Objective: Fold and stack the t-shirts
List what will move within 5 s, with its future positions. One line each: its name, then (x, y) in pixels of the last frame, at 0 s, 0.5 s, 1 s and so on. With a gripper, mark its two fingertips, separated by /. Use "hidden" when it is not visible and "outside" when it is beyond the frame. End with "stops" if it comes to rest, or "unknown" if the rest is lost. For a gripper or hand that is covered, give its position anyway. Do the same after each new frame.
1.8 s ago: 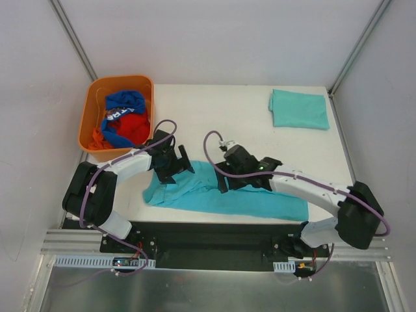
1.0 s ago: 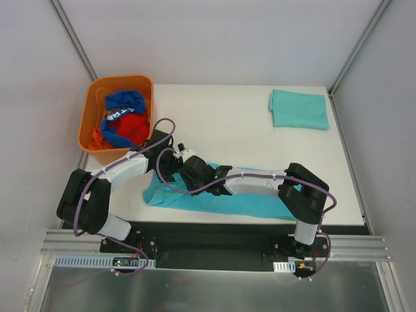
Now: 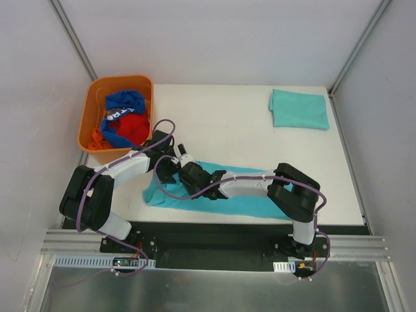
turquoise t-shirt: (226, 190) (226, 190) (226, 190) (226, 190) (226, 190) (226, 190) (226, 190) (226, 190) (229, 185) (238, 172) (239, 163)
robot's left gripper: (176, 180)/(195, 170) (177, 180)/(195, 169) (177, 180)/(195, 170) (177, 180)/(195, 169) (176, 180)/(194, 170) (175, 180)/(194, 171) (179, 182)/(198, 175) (188, 188)/(209, 183) (186, 193)/(208, 188) (208, 145)/(227, 140) (219, 127)/(235, 120)
robot's right gripper: (189, 191)/(193, 189) (190, 189)/(191, 189) (194, 191)/(194, 191) (200, 196)/(200, 196) (205, 199)/(205, 199) (210, 203)/(210, 203) (207, 205)/(225, 192) (254, 179)/(276, 182) (259, 182)/(280, 187) (257, 186)/(277, 193) (225, 209)/(245, 209)

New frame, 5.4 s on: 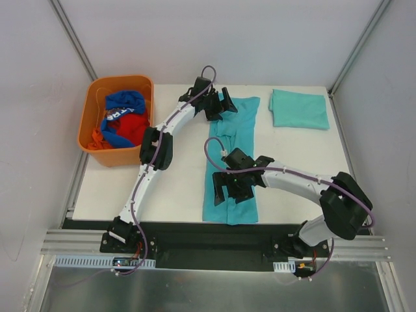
turquoise t-shirt: (231, 162) (230, 158) (229, 157) (229, 157) (229, 160) (229, 164) (229, 146) (229, 139) stops
robot's left gripper: (222, 117)/(236, 110) (215, 92)/(230, 85) (200, 170)/(220, 170) (194, 210)/(207, 208) (207, 217)/(207, 217) (208, 220)/(208, 220) (215, 176)/(216, 176) (215, 145)/(215, 144) (213, 138)/(213, 137) (205, 144)/(221, 135) (198, 160)/(215, 153)
robot's right gripper: (216, 204)/(235, 202) (236, 173)/(258, 175) (251, 207)/(271, 211) (251, 212)/(262, 216) (253, 216)/(253, 216) (255, 223)/(255, 223) (253, 184)/(253, 184) (253, 149)/(253, 149) (251, 140)/(251, 140) (242, 136)/(259, 142) (247, 161)/(266, 167)

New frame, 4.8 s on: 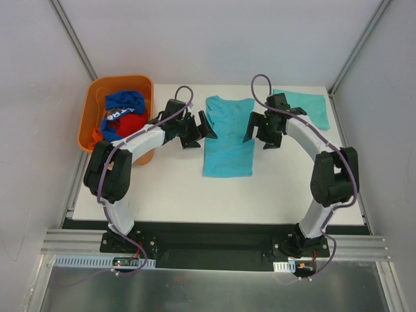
turquoise t-shirt: (229, 138) (229, 138) (229, 138) (228, 141) (226, 153) (224, 166) (223, 159) (221, 158) (221, 156) (221, 151) (220, 151)
robot's left gripper: (202, 145)/(218, 137) (196, 180)/(210, 174) (205, 176)/(211, 173) (209, 174)/(210, 174) (205, 190)/(205, 190) (203, 193)/(203, 193) (198, 157)/(198, 157) (194, 147)/(195, 147) (197, 133)/(198, 133) (204, 127)/(204, 127) (197, 130)/(213, 123)
robot's right gripper: (244, 141)/(263, 148) (252, 180)/(266, 184) (249, 175)/(257, 176) (250, 174)/(250, 174) (251, 189)/(251, 189) (257, 197)/(257, 197) (259, 162)/(259, 162) (253, 155)/(253, 155) (253, 140)/(253, 140) (254, 132)/(254, 132) (247, 128)/(264, 135)

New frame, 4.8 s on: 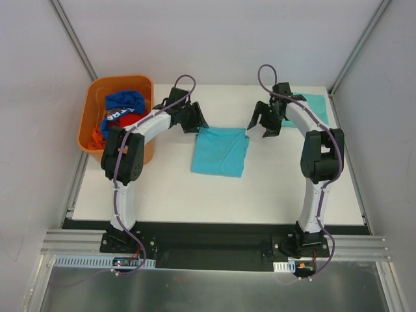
turquoise t-shirt: (220, 151) (220, 151) (220, 152) (221, 152) (222, 151) (222, 151) (225, 151) (245, 135) (269, 115) (276, 109) (291, 94)
robot's left gripper: (200, 130)/(209, 126) (198, 125)/(214, 117) (208, 144)/(224, 135) (207, 140)/(223, 132) (175, 150)/(194, 145) (165, 174)/(184, 167) (165, 177)/(184, 171) (163, 177)/(182, 170) (160, 177)/(180, 171) (159, 174)/(180, 167) (158, 172)/(179, 165)
robot's right gripper: (248, 129)/(263, 136) (229, 132)/(245, 138) (226, 153)/(241, 161) (233, 150)/(249, 156) (244, 143)/(264, 146) (233, 151)/(252, 153) (238, 152)/(242, 152) (252, 134)/(252, 134) (285, 105)/(285, 105) (290, 98)/(290, 98) (297, 83)/(298, 83)

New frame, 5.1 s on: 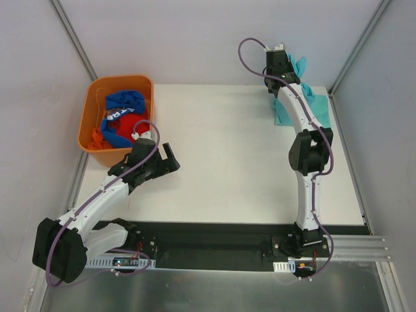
turquoise t-shirt: (294, 90) (297, 96) (300, 101) (305, 107) (307, 108) (308, 108) (308, 108) (307, 108) (306, 107) (301, 103) (294, 107)
folded mint green t-shirt: (300, 110) (300, 110) (300, 110) (300, 110) (300, 110) (300, 110) (300, 110) (300, 110) (300, 110) (294, 109) (290, 109)
robot's right gripper: (299, 81)/(299, 81) (302, 86)/(302, 86) (311, 91)/(312, 91) (311, 103)/(318, 105) (307, 102)/(324, 105) (289, 100)/(307, 99) (285, 110)/(298, 108) (290, 112)/(295, 112) (294, 108)/(295, 108) (296, 94)/(296, 94) (268, 108)/(277, 108)

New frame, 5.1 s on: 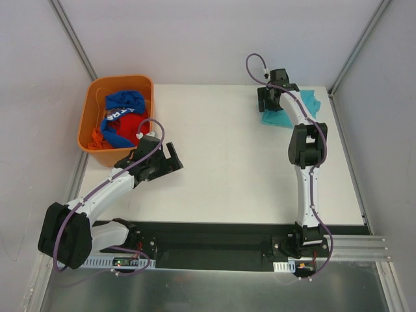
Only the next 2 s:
robot's right gripper: (262, 111)/(277, 110) (270, 97)/(290, 98) (283, 112)/(298, 120) (290, 107)/(306, 115) (287, 134)/(310, 138)

